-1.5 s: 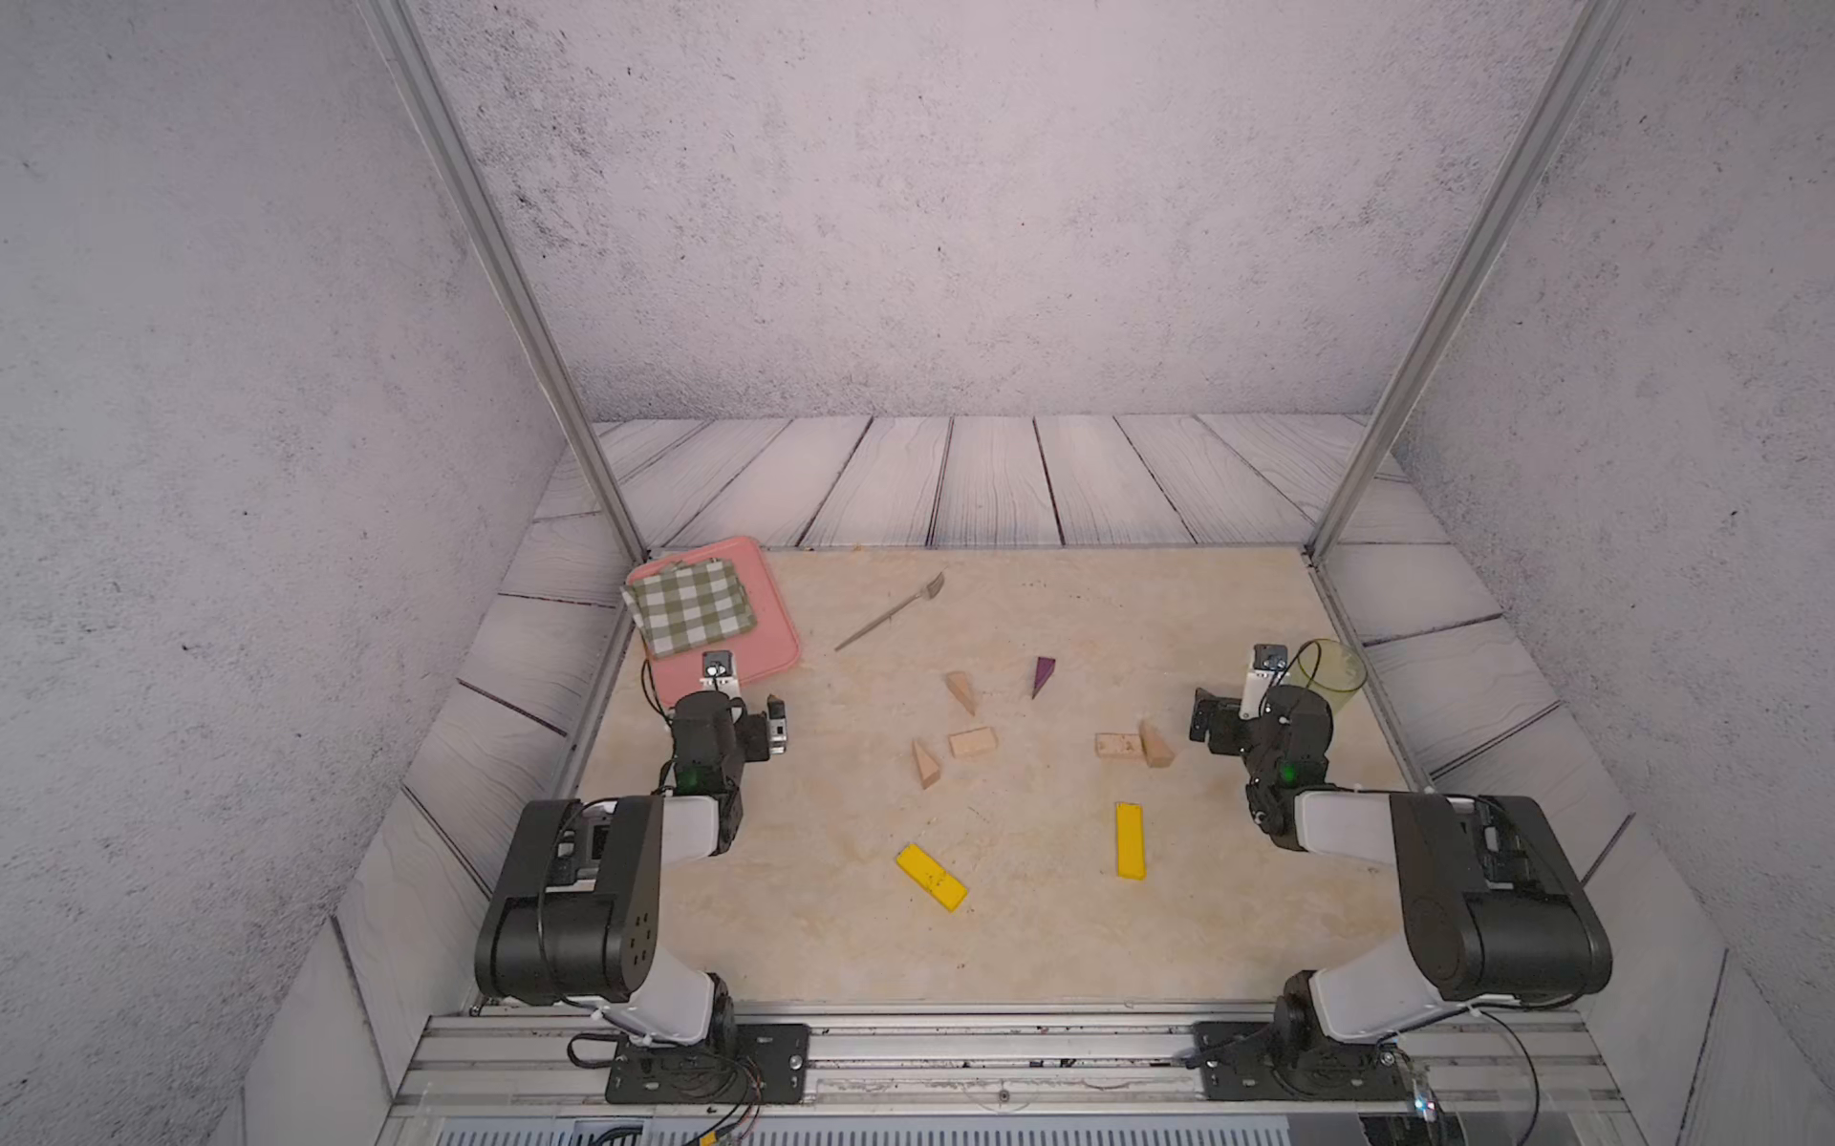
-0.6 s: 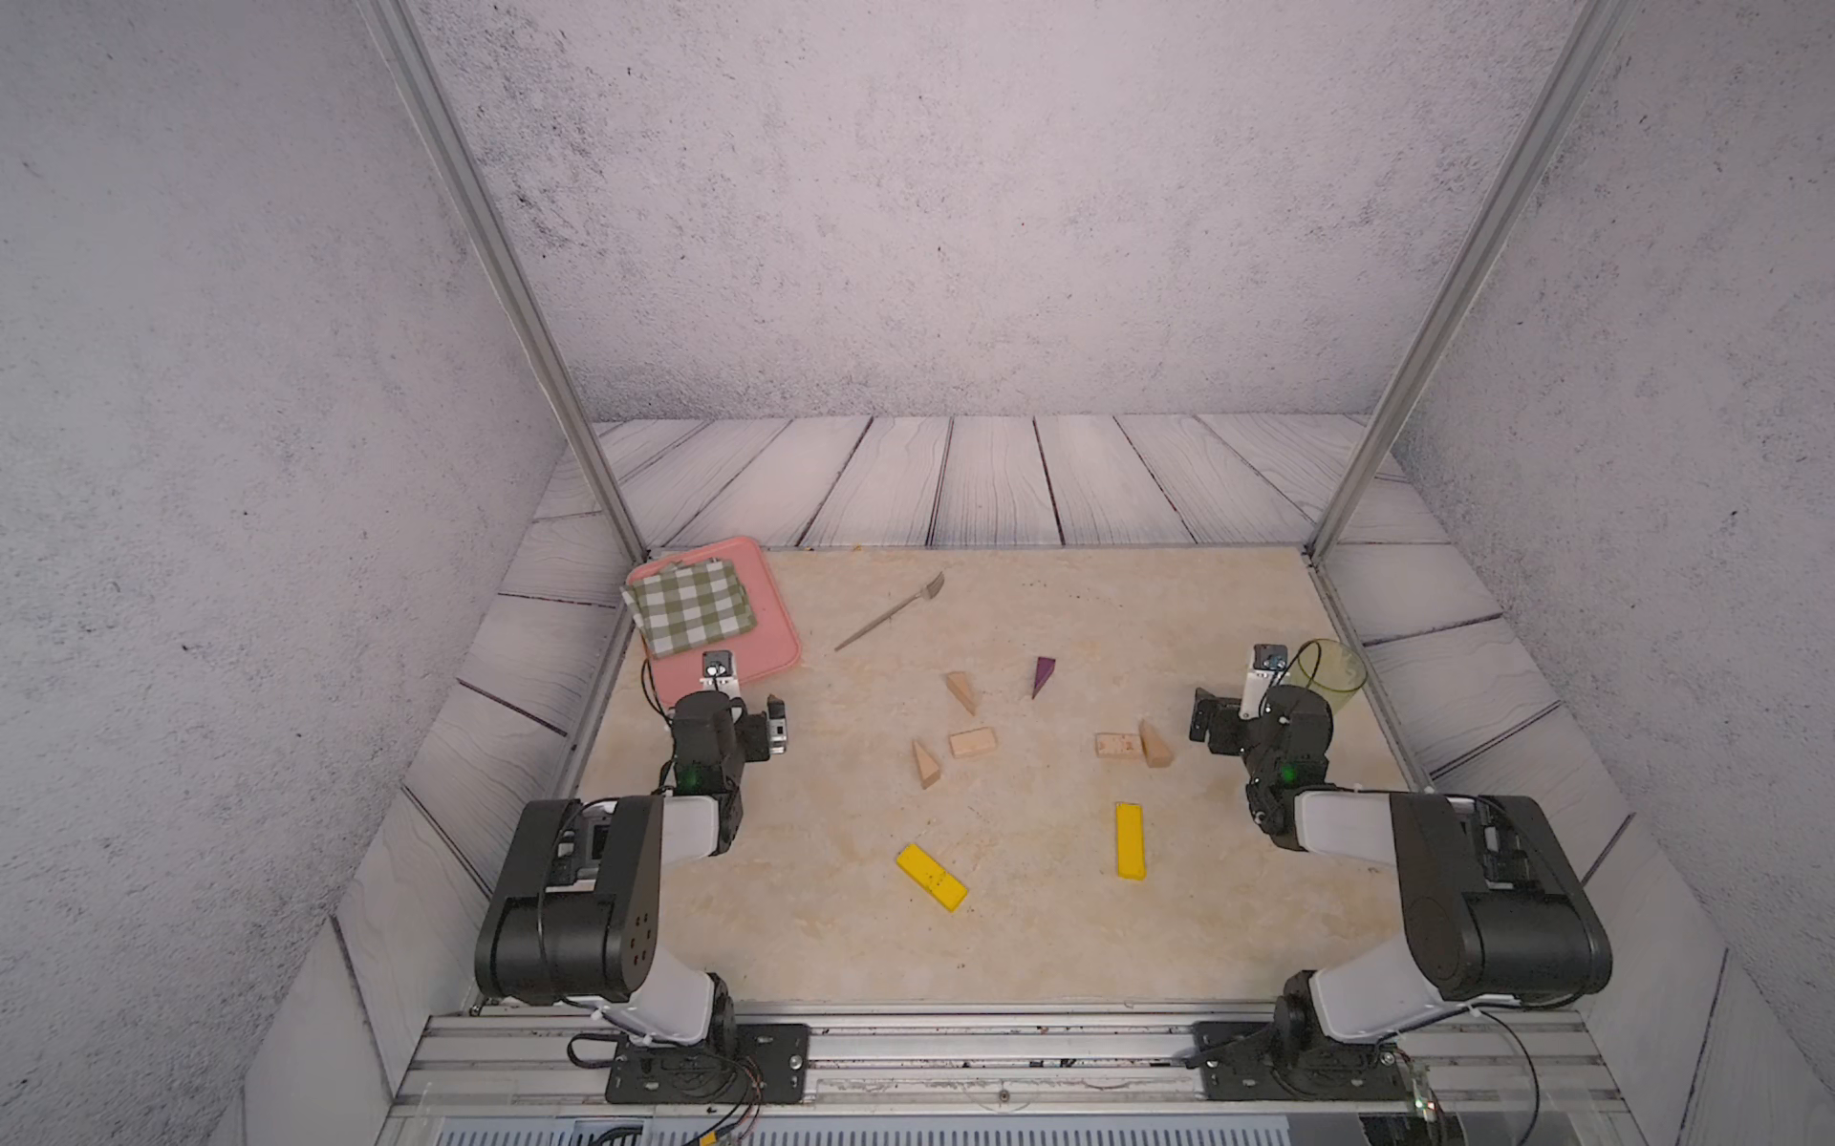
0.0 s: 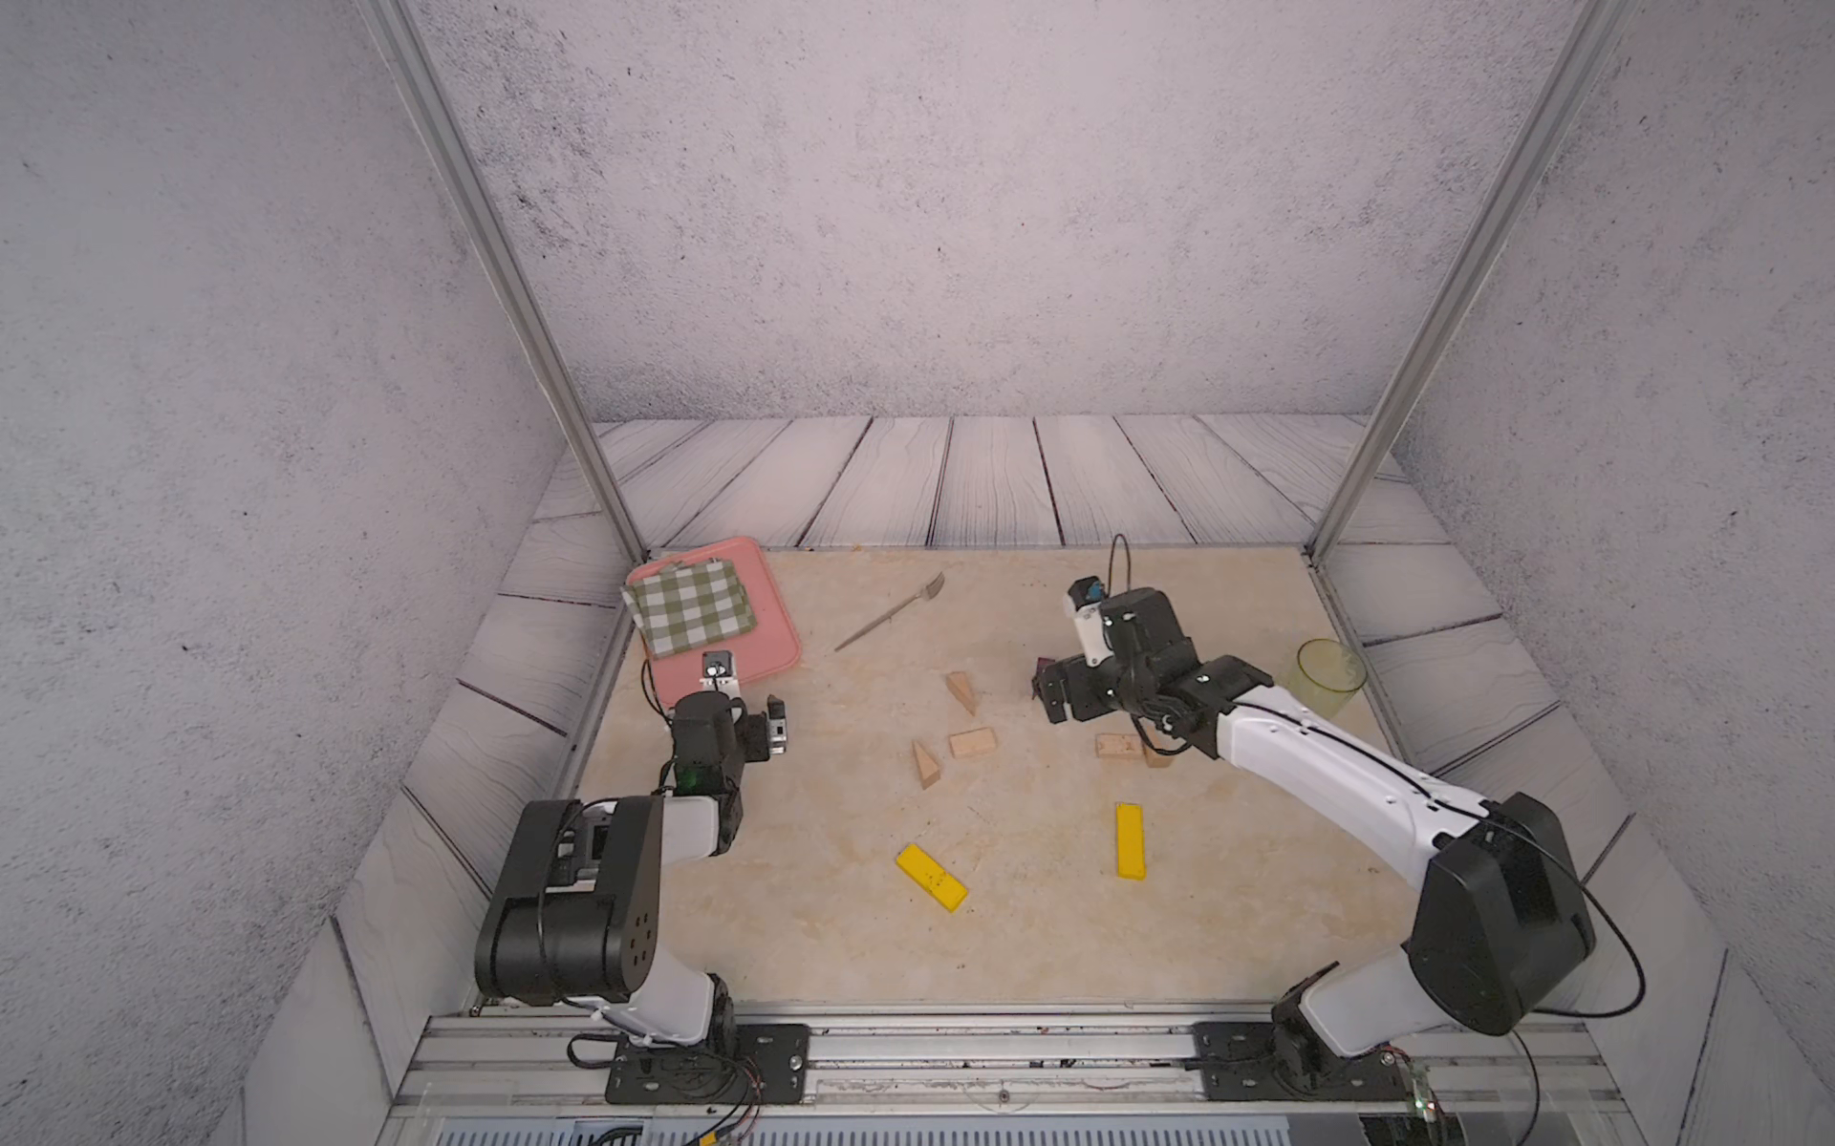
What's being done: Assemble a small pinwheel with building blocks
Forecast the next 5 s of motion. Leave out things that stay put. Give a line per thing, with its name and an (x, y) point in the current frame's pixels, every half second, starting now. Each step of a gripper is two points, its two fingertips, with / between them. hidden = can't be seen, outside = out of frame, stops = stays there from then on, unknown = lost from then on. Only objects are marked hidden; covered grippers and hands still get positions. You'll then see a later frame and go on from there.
wooden rectangular block: (972, 742) hidden hidden hidden hidden hidden (1026, 739) stops
robot's left gripper: (700, 705)/(770, 700) (694, 684)/(767, 667) (726, 747)/(794, 727) (734, 747)/(802, 728) stops
robot's right gripper: (1039, 681)/(1105, 662) (966, 754)/(1030, 732) (943, 755)/(1003, 734) (965, 751)/(1004, 739) (992, 741)/(1032, 734) (1002, 756)/(1057, 749) (1050, 741)/(1113, 739) (1079, 756)/(1143, 754) stops

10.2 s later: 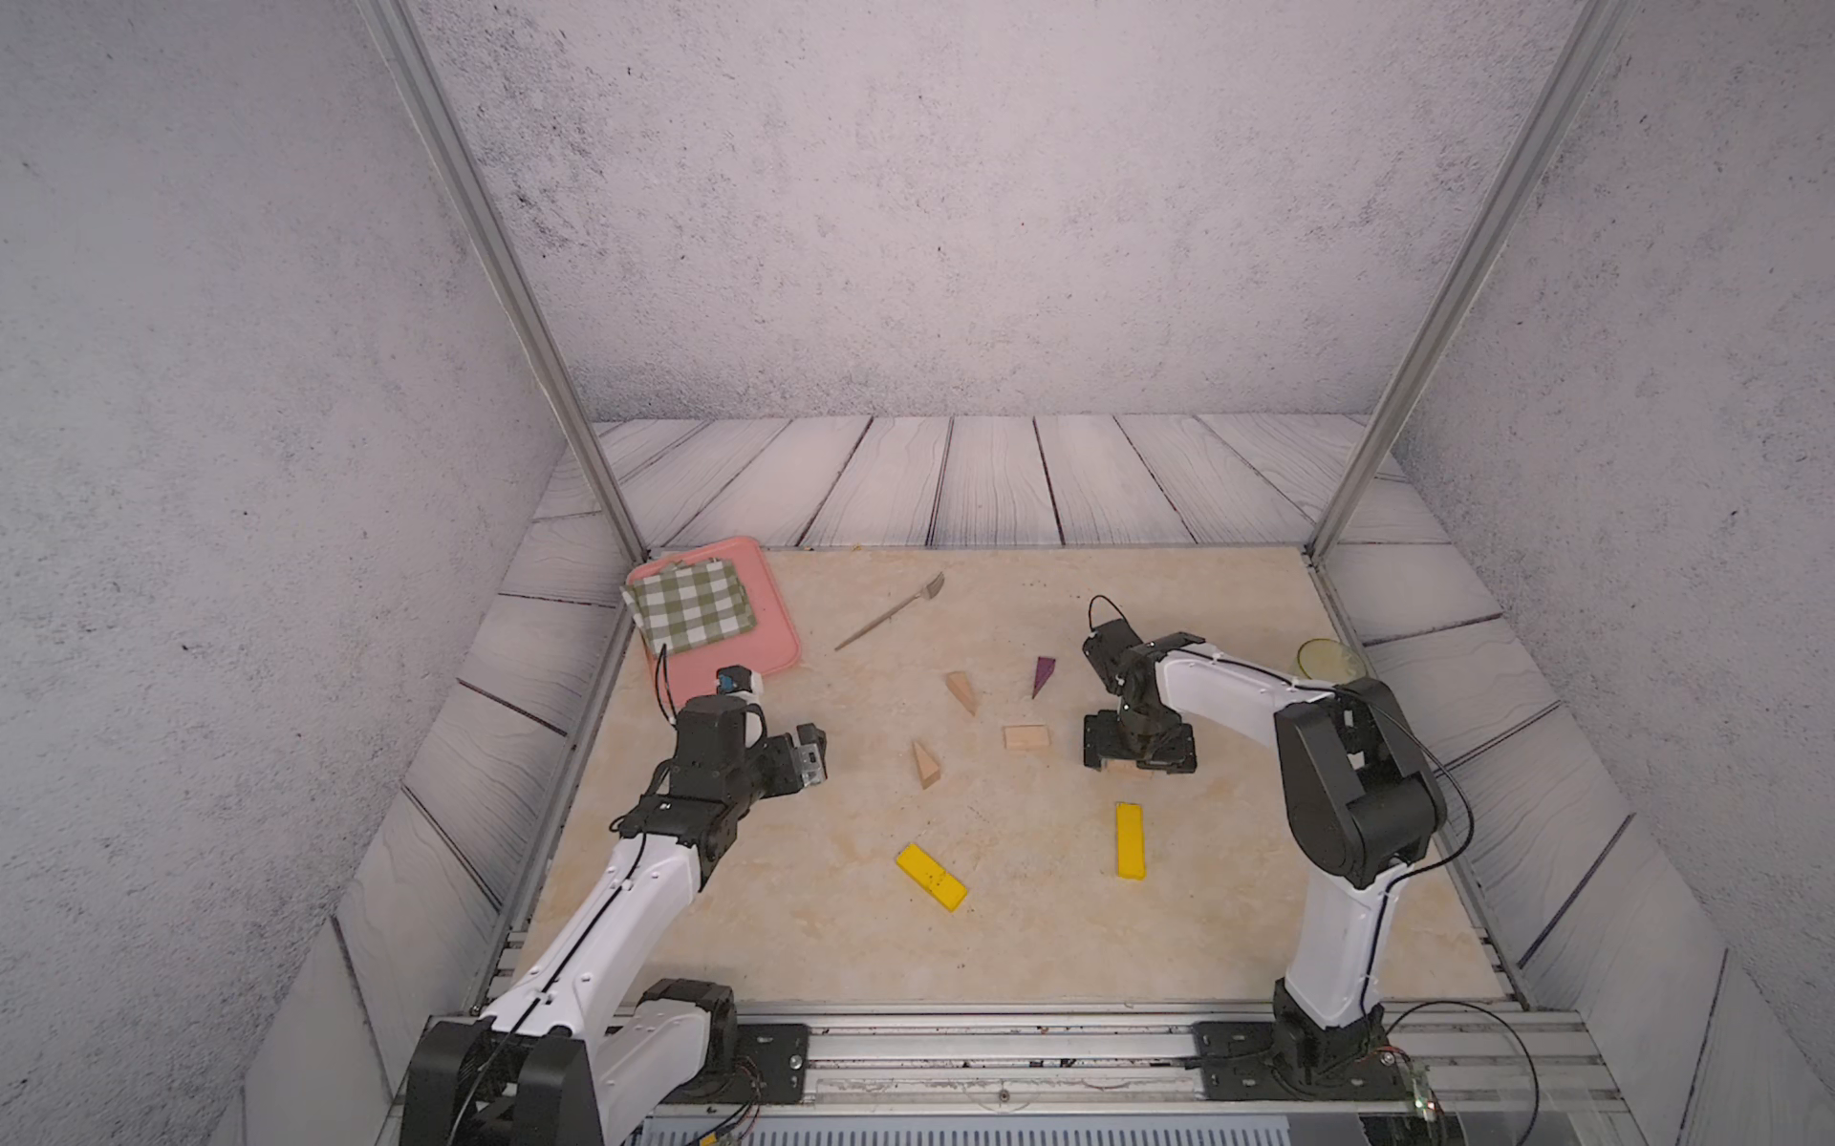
robot's right gripper: (1101, 765)/(1168, 770) (1100, 759)/(1142, 766) (1031, 768)/(1073, 768) (1015, 762)/(1057, 761) (1009, 763)/(1051, 761) (1009, 761)/(1051, 758) (1008, 760)/(1051, 758) (1005, 760)/(1051, 758) (1002, 759)/(1053, 757) (999, 759)/(1056, 757) (1001, 753)/(1059, 742)

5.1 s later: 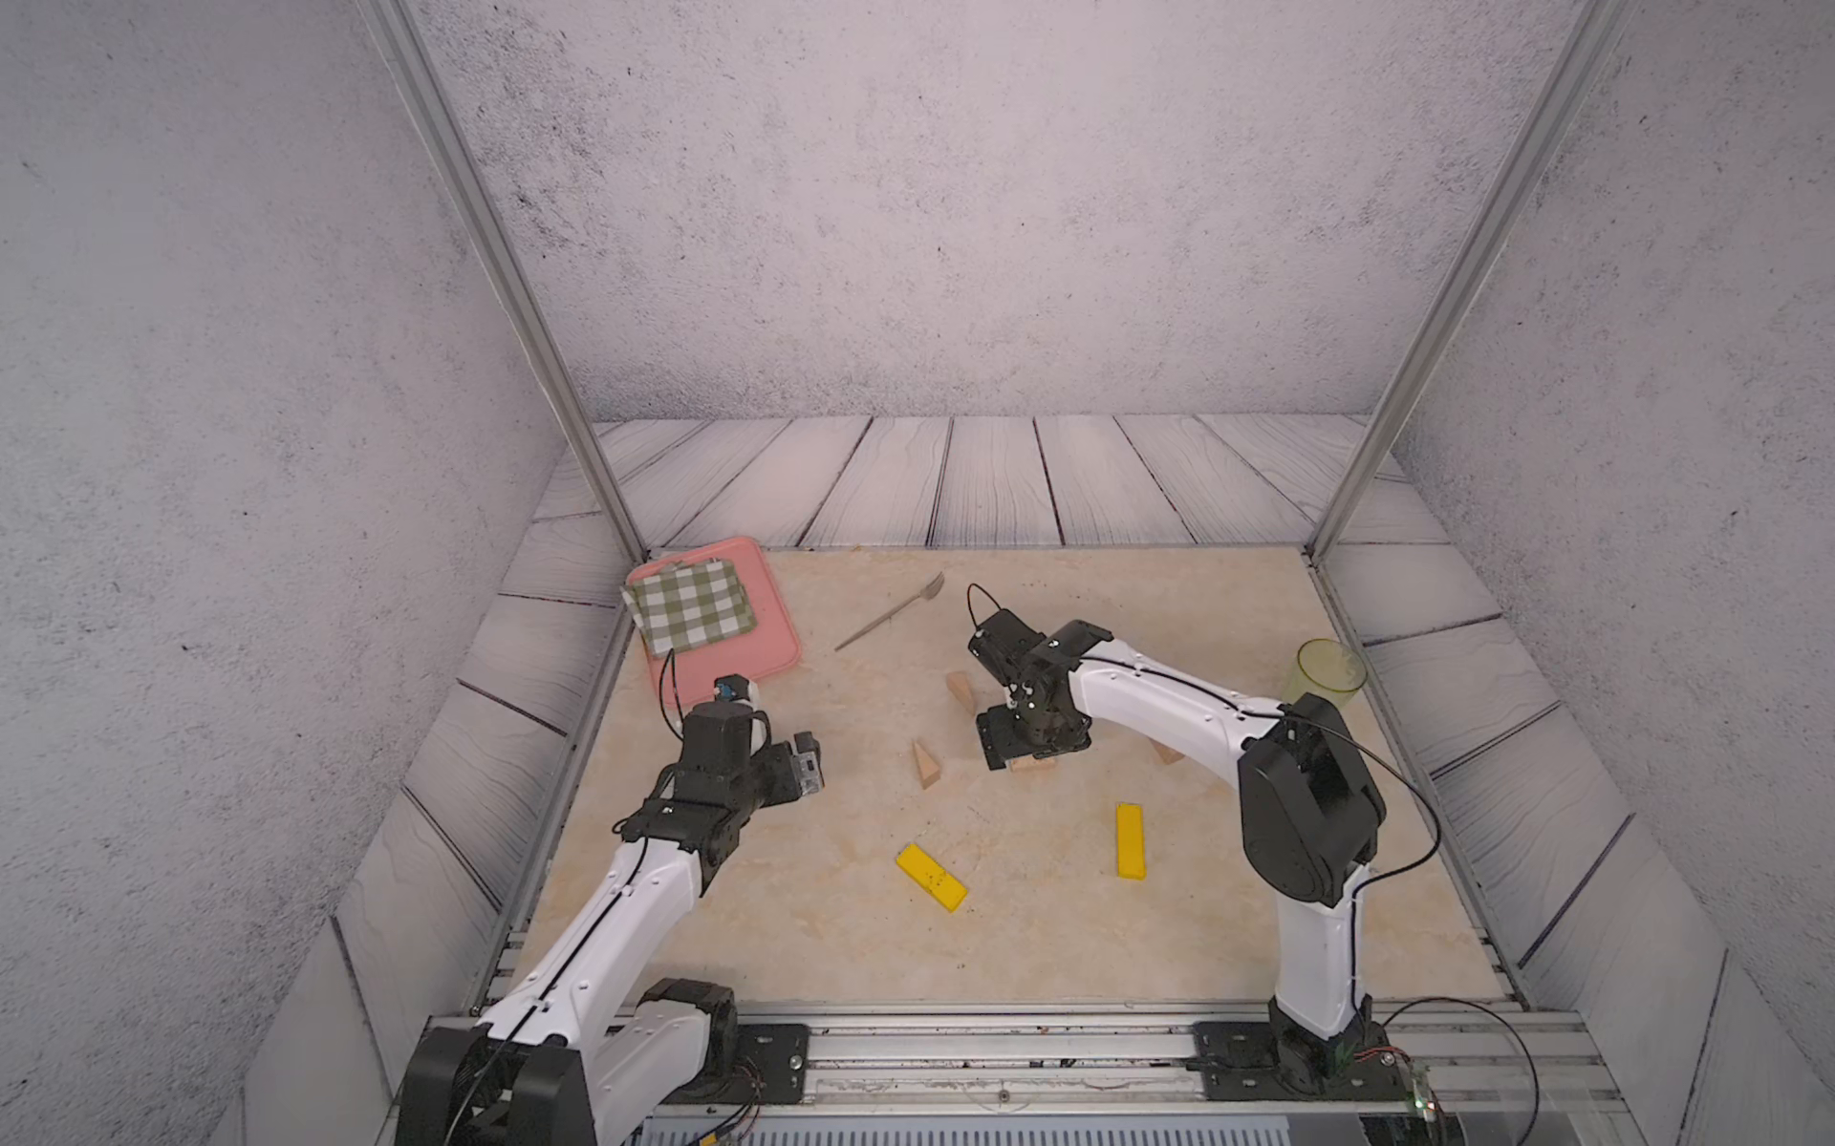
robot's left gripper: (749, 763)/(818, 748) (816, 778)/(870, 767) (846, 764)/(902, 753) (848, 766)/(906, 755) (848, 766)/(906, 756) (848, 767)/(907, 756) (847, 770)/(907, 760) (847, 771)/(907, 762) (845, 773)/(907, 764) (866, 761)/(926, 755) (898, 765)/(943, 768)
robot's right gripper: (996, 758)/(1053, 745) (1036, 779)/(1074, 770) (1042, 774)/(1078, 765) (1036, 779)/(1071, 770) (1032, 774)/(1064, 767) (1023, 772)/(1055, 766) (1025, 766)/(1058, 763) (1021, 753)/(1054, 755) (1018, 751)/(1051, 753) (1038, 720)/(1073, 723) (1067, 740)/(1104, 745)

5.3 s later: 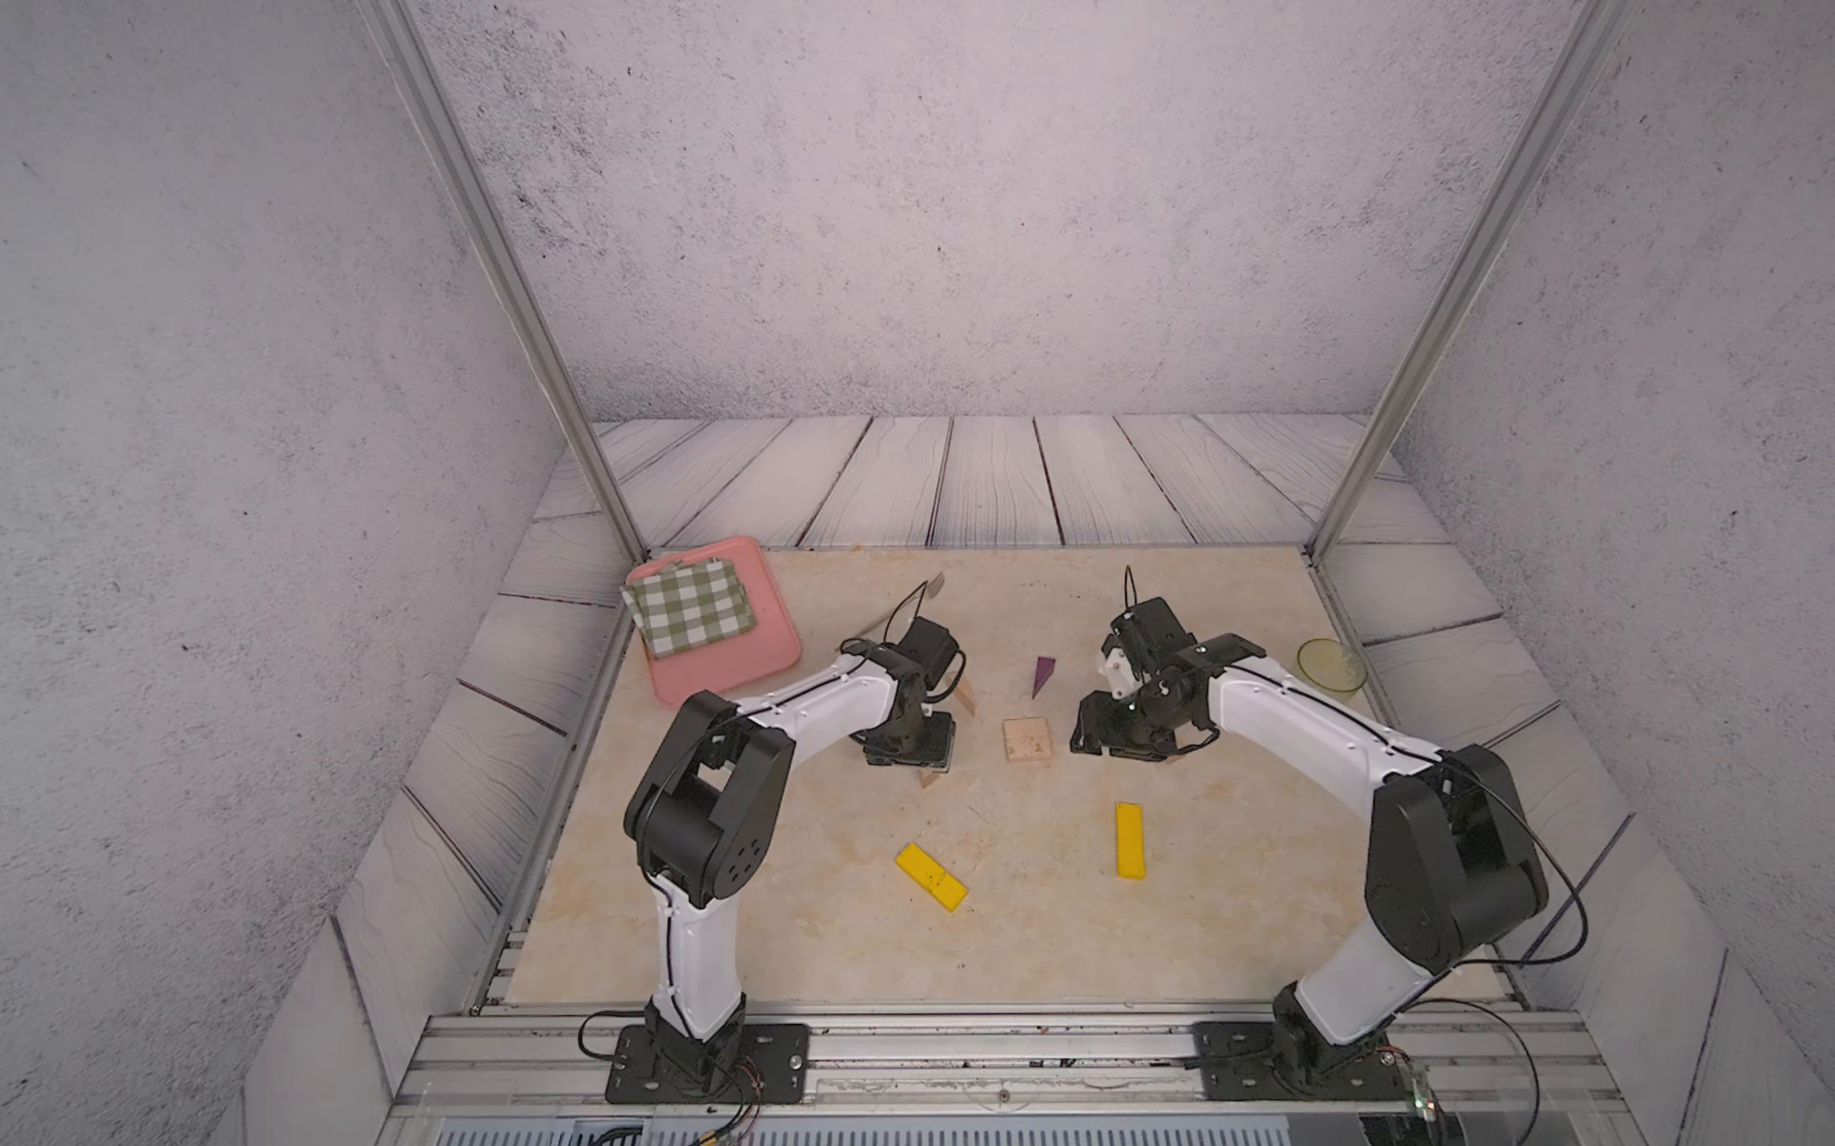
wooden wedge block: (926, 762) (942, 771) (957, 780) (970, 779) stops
robot's left gripper: (902, 761)/(943, 765) (915, 769)/(937, 772) (949, 785)/(964, 793) (977, 774)/(991, 785) (979, 777)/(995, 790) (975, 746)/(1005, 768) (854, 707)/(901, 711) (822, 742)/(870, 741) (819, 758)/(868, 756) stops
robot's right gripper: (1073, 747)/(1110, 752) (1072, 748)/(1109, 753) (1077, 757)/(1114, 762) (1080, 760)/(1117, 766) (1080, 761)/(1118, 767) (1077, 747)/(1130, 751) (1029, 687)/(1090, 685) (959, 682)/(1000, 670) (955, 699)/(979, 690) (966, 705)/(974, 701) (972, 707)/(980, 703)

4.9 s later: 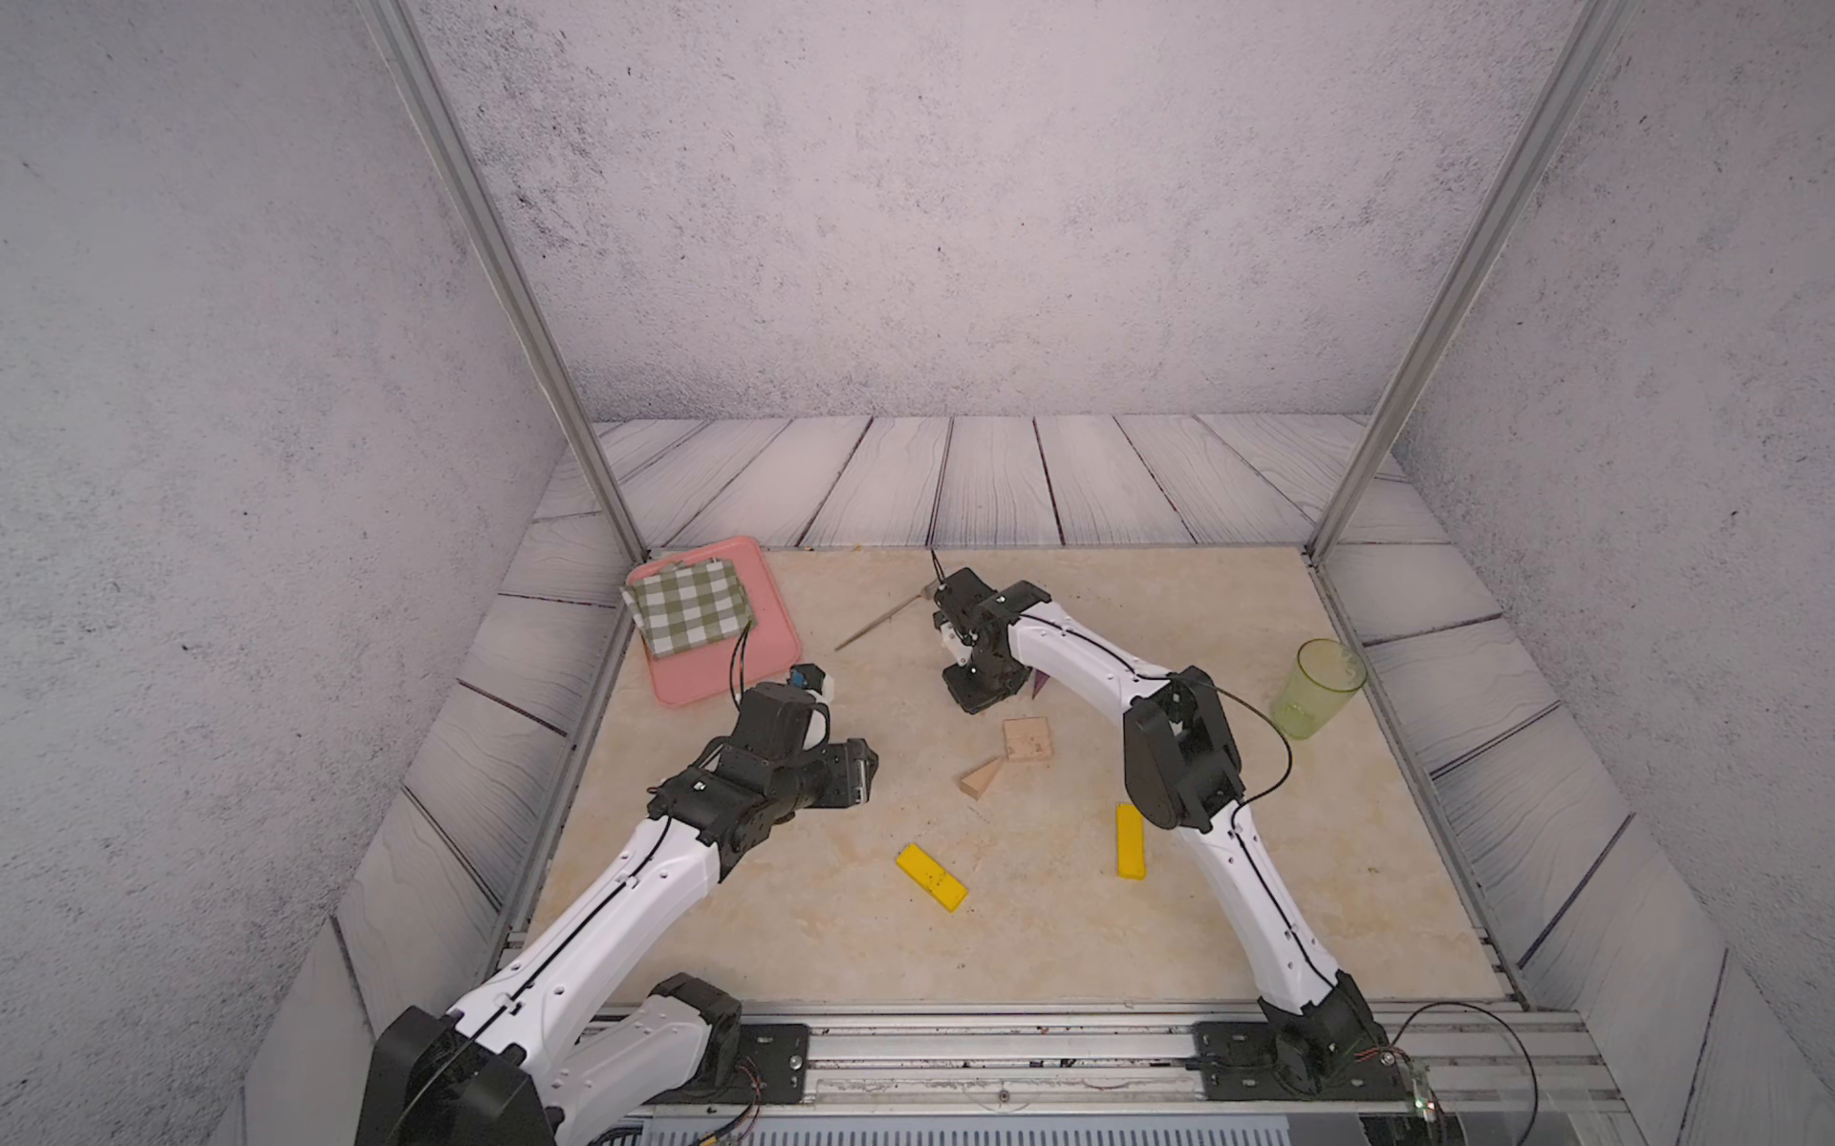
robot's left gripper: (827, 762)/(875, 761) (829, 763)/(878, 762) (829, 764)/(878, 762) (829, 765)/(878, 762) (830, 767)/(880, 764) (830, 767)/(880, 764) (829, 767)/(881, 764) (829, 766)/(881, 763) (829, 766)/(881, 763) (828, 766)/(882, 763) (841, 722)/(895, 721)
robot's right gripper: (972, 707)/(979, 703) (976, 709)/(983, 705) (979, 710)/(987, 705) (983, 710)/(990, 706) (985, 714)/(995, 708) (988, 716)/(1002, 707) (985, 717)/(999, 709) (984, 718)/(998, 710) (980, 724)/(995, 716) (980, 725)/(999, 715) (1016, 632)/(1047, 623)

